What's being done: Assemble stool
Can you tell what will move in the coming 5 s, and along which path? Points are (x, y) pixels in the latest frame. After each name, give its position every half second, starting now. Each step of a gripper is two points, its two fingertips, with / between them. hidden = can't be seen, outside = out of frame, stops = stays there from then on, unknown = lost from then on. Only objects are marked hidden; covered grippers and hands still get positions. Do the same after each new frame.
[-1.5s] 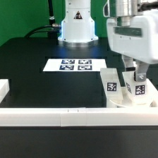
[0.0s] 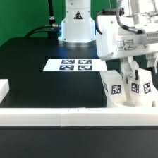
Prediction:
gripper: (149, 75)/(136, 78) (155, 57)/(143, 58) (145, 60)/(153, 58) (134, 61)/outside (132, 61)/outside (133, 61)/outside (132, 68)/outside (132, 73)/outside (133, 72)/outside (130, 74)/outside (131, 79)/outside

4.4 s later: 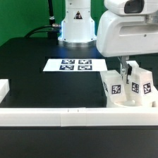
white tagged stool leg: (141, 87) (141, 87) (142, 87) (144, 87) (147, 87) (148, 89) (148, 89) (148, 89) (146, 89) stops
gripper: (130, 73)/outside (132, 79)/outside (136, 78)/(151, 76) (138, 76)/(155, 79) (142, 75)/(155, 81) (147, 76)/(150, 81) (150, 76)/(148, 81) (152, 77)/(147, 81) (153, 67)/(143, 74) outside/(148, 56) outside/(148, 57)

